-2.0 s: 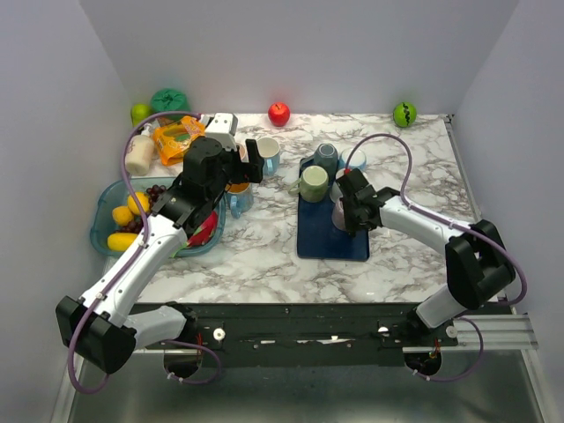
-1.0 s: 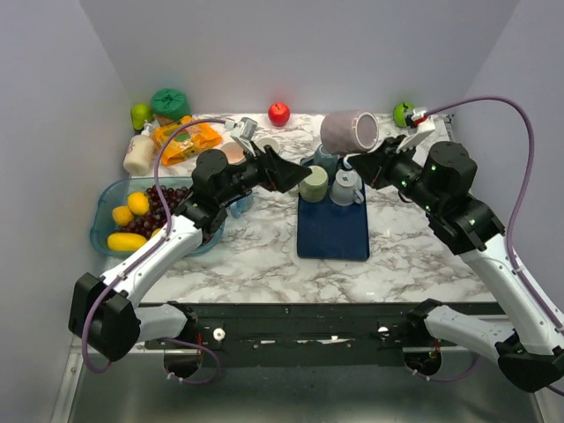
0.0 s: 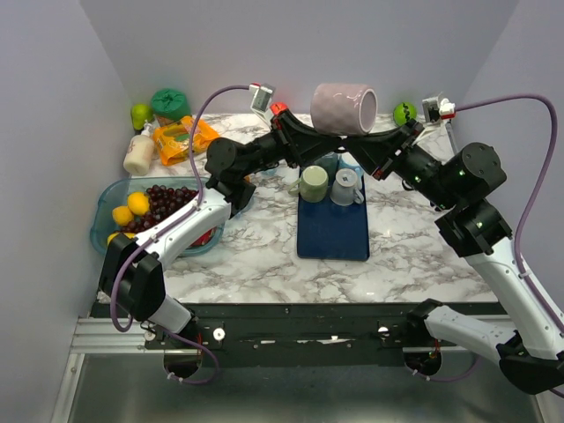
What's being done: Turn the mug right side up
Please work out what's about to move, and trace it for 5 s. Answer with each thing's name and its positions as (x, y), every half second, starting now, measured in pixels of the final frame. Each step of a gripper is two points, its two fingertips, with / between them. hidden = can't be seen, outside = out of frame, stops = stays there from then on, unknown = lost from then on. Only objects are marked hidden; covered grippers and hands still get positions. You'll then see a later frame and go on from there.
mauve mug: (344, 110) (344, 106) (352, 107) (325, 120) (281, 155) (272, 185) hidden (268, 195) stops
robot's left gripper: (340, 138)/(341, 140) (345, 133)/(344, 136) (347, 135)/(347, 135) (324, 140)/(326, 140) (271, 174)/(274, 174) (265, 200)/(267, 200) (263, 211)/(266, 211) (254, 206)/(277, 207) (251, 177)/(281, 178) (255, 172)/(285, 176) (257, 172)/(286, 176)
robot's right gripper: (343, 139)/(345, 137) (342, 137)/(344, 135) (344, 139)/(347, 135) (344, 157)/(369, 156) (349, 171)/(378, 176) (339, 184)/(368, 189) (337, 194)/(366, 196) (337, 209)/(366, 204) (343, 204)/(368, 193) (335, 197)/(355, 185) (338, 196)/(352, 189)

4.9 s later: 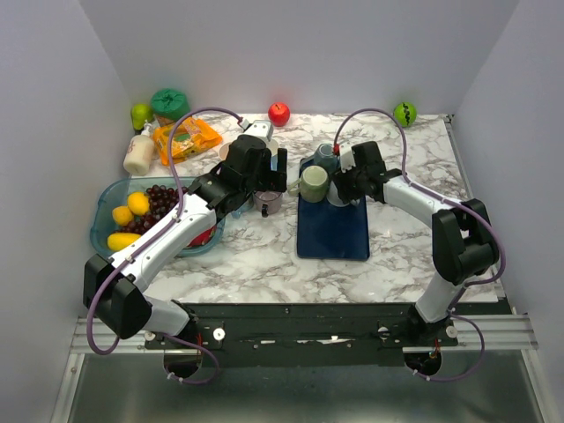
pale grey footed mug: (340, 189) (340, 189) (340, 189) (340, 189) (341, 187) (350, 164) (353, 134) (360, 110) (363, 103) (365, 100) (367, 97)
robot's left gripper: (256, 172)/(286, 176) (257, 173)/(287, 177) (256, 171)/(286, 175) (258, 172)/(287, 175) (258, 172)/(287, 175) (266, 173)/(295, 176) (303, 160)/(322, 168) (335, 134)/(343, 144) (346, 132)/(347, 136) (351, 128)/(351, 129) (354, 125)/(354, 125)
robot's right gripper: (338, 196)/(352, 188) (340, 200)/(352, 194) (347, 201)/(349, 200) (344, 202)/(352, 198) (347, 199)/(350, 198) (353, 185)/(356, 184) (352, 154)/(355, 153) (353, 133)/(354, 131) (352, 132)/(353, 130) (352, 130)/(353, 127) (353, 125)/(354, 123)

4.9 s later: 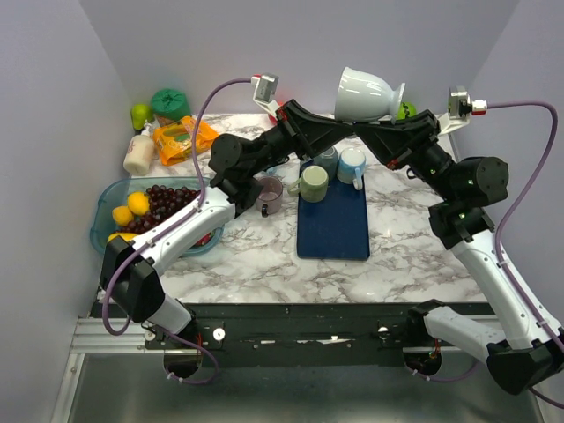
pale grey footed mug: (368, 96) (364, 101) (310, 134) (259, 174) (242, 219) (239, 231) stops
robot's left gripper: (354, 125)/(354, 125) (347, 127)/(347, 127) (302, 155)/(302, 155) (247, 199)/(247, 199) (236, 233)/(236, 233) (235, 244)/(235, 244) (225, 243)/(244, 242) (223, 217)/(253, 214) (241, 197)/(271, 197) (256, 192)/(284, 195) (254, 185)/(282, 188)
robot's right gripper: (353, 126)/(353, 124) (345, 133)/(350, 127) (339, 157)/(354, 154) (336, 166)/(358, 169) (331, 171)/(353, 175) (329, 173)/(351, 178) (325, 191)/(350, 198) (334, 183)/(361, 186) (344, 174)/(369, 171) (345, 177)/(363, 175) (354, 176)/(359, 176)

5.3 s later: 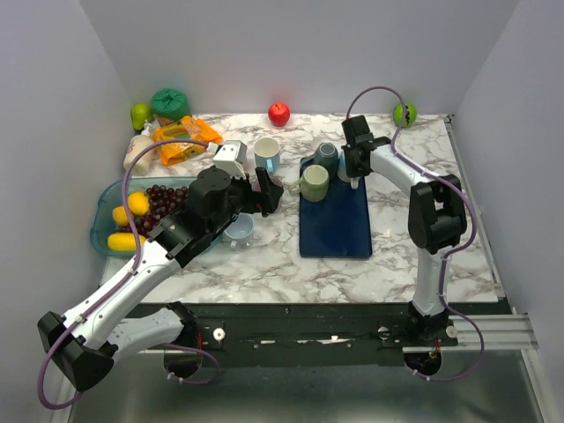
blue and white gradient mug: (351, 166) (359, 160) (360, 143) (352, 122) (350, 112) (351, 107) (353, 103) (330, 122) (295, 172) (278, 207) (277, 217)
robot's left gripper: (253, 185)/(282, 188) (257, 184)/(285, 188) (274, 183)/(300, 188) (304, 166)/(322, 175) (337, 135)/(344, 143) (348, 135)/(349, 139) (352, 133)/(353, 135) (322, 147)/(326, 148) (281, 188)/(285, 189) (268, 222)/(272, 224) (271, 226)/(274, 227)
robot's right gripper: (356, 175)/(357, 175) (367, 169)/(367, 169) (367, 159)/(367, 159) (358, 144)/(359, 144) (354, 138)/(354, 138) (354, 134)/(355, 134) (355, 132)/(355, 132) (357, 142)/(374, 139) (356, 156)/(377, 160) (349, 163)/(370, 169) (346, 169)/(367, 176)

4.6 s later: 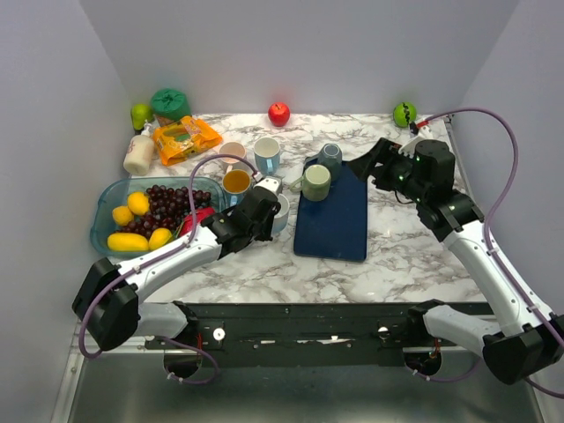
light green mug: (315, 182) (315, 182) (315, 182) (315, 182) (315, 183) (315, 184) (329, 193) (338, 195) stops
robot's left gripper: (267, 226)/(271, 227) (270, 230)/(273, 231) (269, 233)/(282, 236) (264, 214)/(290, 219) (271, 194)/(299, 203) (258, 193)/(287, 204) (256, 198)/(285, 209) stops
robot's right gripper: (349, 163)/(369, 169) (345, 172)/(365, 178) (336, 180)/(357, 188) (316, 185)/(338, 197) (303, 171)/(322, 190) (304, 178)/(319, 198) (314, 189)/(329, 209) (333, 196)/(350, 208) (332, 199)/(351, 206) (322, 191)/(341, 200) (334, 200)/(343, 205)

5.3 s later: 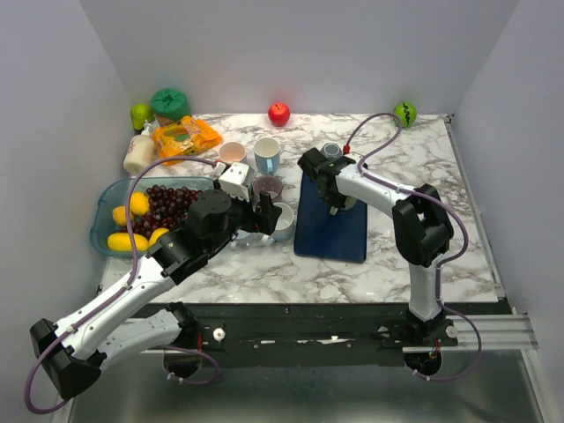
light green mug: (343, 194) (344, 192) (336, 150) (333, 126) (331, 119) (330, 116) (331, 113) (317, 131) (287, 186) (261, 237) (244, 262)
robot's left gripper: (252, 200)/(281, 209) (253, 199)/(281, 208) (264, 190)/(291, 200) (297, 173)/(318, 187) (320, 156)/(332, 171) (325, 148)/(330, 156) (331, 144)/(331, 144) (319, 155)/(321, 156) (271, 219)/(274, 219) (244, 269)/(246, 270) (237, 278)/(240, 279)
robot's right gripper: (337, 202)/(340, 203) (340, 200)/(344, 201) (337, 164)/(340, 165) (332, 146)/(334, 146) (332, 141)/(334, 140) (334, 144)/(335, 142) (330, 142)/(330, 140) (329, 151)/(340, 146) (361, 172)/(384, 181) (355, 188)/(381, 198) (345, 193)/(371, 203)

